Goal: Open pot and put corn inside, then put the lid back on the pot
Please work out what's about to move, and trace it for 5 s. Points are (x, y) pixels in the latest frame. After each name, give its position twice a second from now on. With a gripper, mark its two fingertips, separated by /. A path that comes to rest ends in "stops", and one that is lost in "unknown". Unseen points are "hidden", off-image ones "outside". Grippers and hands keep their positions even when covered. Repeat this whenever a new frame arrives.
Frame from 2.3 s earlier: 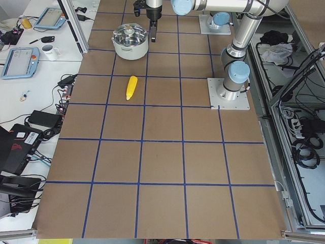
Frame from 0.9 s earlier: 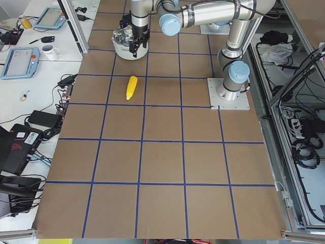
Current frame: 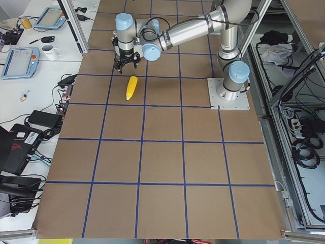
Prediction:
yellow corn cob: (132, 87) (132, 87) (132, 87) (132, 87) (131, 87) (131, 87) (130, 87) (129, 83) (127, 60) (127, 46) (128, 39)
glass pot lid: (130, 34) (130, 34) (130, 34) (130, 34) (130, 34) (130, 29) (129, 25) (129, 21) hidden hidden hidden
robot's left gripper: (122, 73)/(135, 68) (126, 80)/(139, 76) (127, 84)/(140, 82) (124, 86)/(137, 86) (125, 89)/(138, 89) (126, 89)/(139, 89) (129, 90)/(137, 90) (127, 87)/(133, 87) (124, 66)/(129, 67) (124, 42)/(129, 43) (128, 34)/(132, 36)
robot's right gripper: outside (127, 18)/(129, 11) (125, 26)/(127, 19) (126, 30)/(128, 23) (127, 32)/(129, 25) (127, 32)/(128, 28) (125, 29)/(126, 25) (126, 15)/(127, 11) outside outside outside

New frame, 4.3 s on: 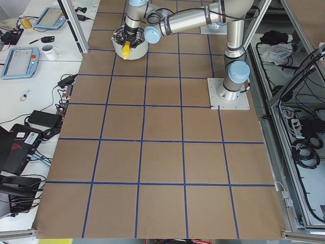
yellow corn cob: (126, 49) (127, 42) (129, 36) (130, 33) (129, 36) (129, 40) stops
robot's left gripper: (123, 52)/(128, 53) (126, 37)/(131, 38) (128, 32)/(132, 33) (126, 32)/(130, 33) (124, 29)/(131, 32) (122, 21)/(134, 26) (121, 20)/(134, 22) (122, 32)/(133, 27) (132, 42)/(138, 32) (139, 46)/(142, 36) (141, 48)/(144, 38)
robot's right gripper: outside outside outside outside outside outside outside outside (131, 17)/(132, 14) (127, 24)/(128, 20) (125, 28)/(127, 24)

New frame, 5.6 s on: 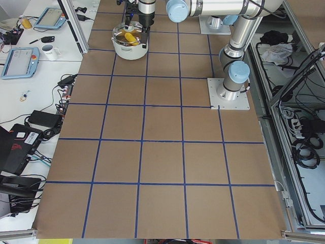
robot's right gripper: (126, 29)/(128, 25) (127, 30)/(129, 26) (126, 30)/(128, 26) (126, 30)/(128, 26) (126, 31)/(128, 27) (126, 31)/(128, 27) (126, 31)/(128, 27) (127, 32)/(128, 28) (127, 32)/(128, 28) (126, 32)/(129, 27) (130, 19)/(133, 12)

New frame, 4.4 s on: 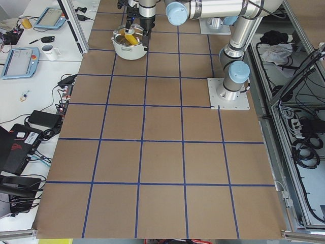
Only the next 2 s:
robot's right gripper: (127, 32)/(129, 27) (127, 25)/(130, 18) (144, 1)/outside outside outside

